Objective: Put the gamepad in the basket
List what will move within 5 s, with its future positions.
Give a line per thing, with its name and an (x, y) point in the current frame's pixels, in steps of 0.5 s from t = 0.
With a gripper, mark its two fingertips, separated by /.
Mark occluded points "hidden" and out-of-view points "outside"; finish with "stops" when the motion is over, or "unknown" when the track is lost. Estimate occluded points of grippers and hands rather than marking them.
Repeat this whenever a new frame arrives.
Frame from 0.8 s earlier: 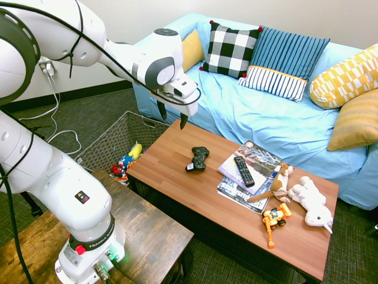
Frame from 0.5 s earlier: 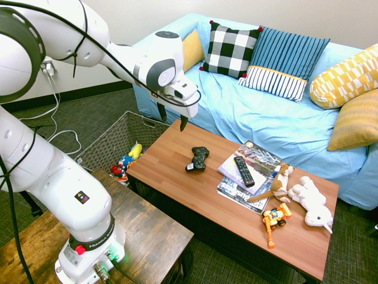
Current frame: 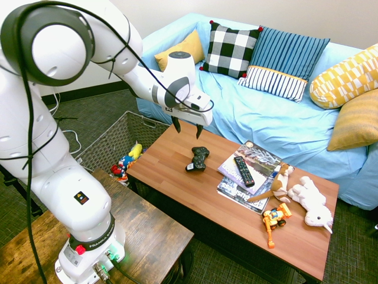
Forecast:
black gamepad: (198, 159) (198, 159) (198, 159) (198, 159) (198, 158) (193, 151) (189, 143) (176, 132) (143, 123) (131, 129) (123, 143)
gripper: (198, 136)/(181, 131) (205, 142)/(188, 138) (205, 152)/(189, 148) (206, 159)/(191, 155) (207, 162)/(192, 157) (205, 161)/(195, 158) (205, 155)/(195, 152) (182, 133)/(172, 130) (150, 124)/(141, 122) (137, 132)/(129, 130) (126, 143)/(118, 141)

